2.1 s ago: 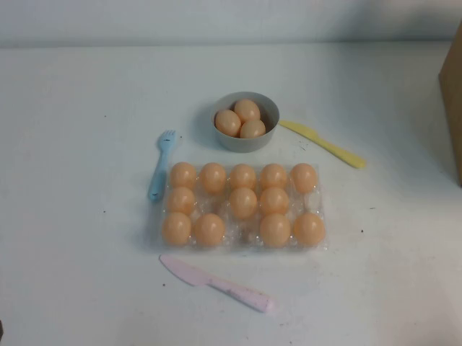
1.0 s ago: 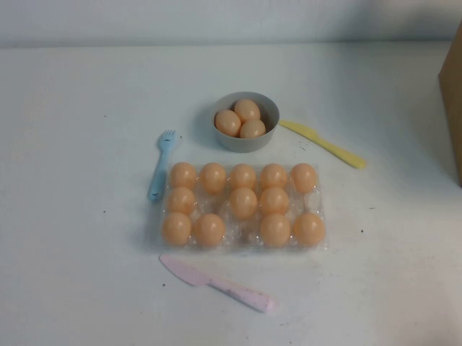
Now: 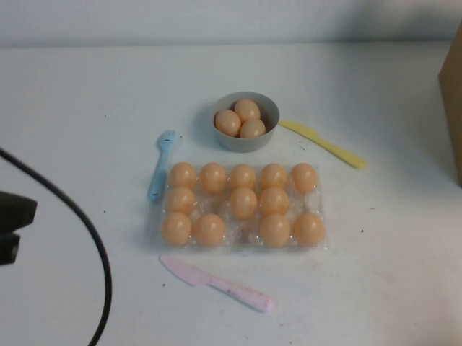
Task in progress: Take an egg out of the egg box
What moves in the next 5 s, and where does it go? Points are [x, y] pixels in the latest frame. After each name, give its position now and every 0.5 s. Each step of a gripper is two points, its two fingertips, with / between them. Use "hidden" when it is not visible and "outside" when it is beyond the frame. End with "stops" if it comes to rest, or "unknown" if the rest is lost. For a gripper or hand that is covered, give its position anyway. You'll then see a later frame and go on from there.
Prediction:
robot's left gripper: [25, 211]/[25, 211] [154, 174]/[160, 181] [189, 172]/[204, 205] [202, 205]/[196, 243] [214, 212]/[209, 246] [213, 216]/[210, 240] [213, 218]/[211, 237] [210, 200]/[210, 212] [211, 204]/[209, 240] [213, 216]/[212, 248] [214, 221]/[213, 243]

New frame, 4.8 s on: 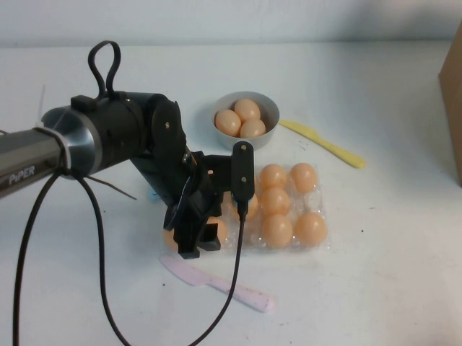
brown egg: [212, 233] [211, 230] [220, 184] [232, 122] [233, 99] stops
robot's left gripper: [214, 219]/[213, 246] [213, 221]/[213, 243] [212, 199]/[211, 223] [227, 78]/[243, 95] [233, 88]/[254, 106] [213, 91]/[217, 94] [131, 133]/[132, 133] [78, 243]/[78, 243] [77, 300]/[77, 300] [36, 275]/[36, 275] outside

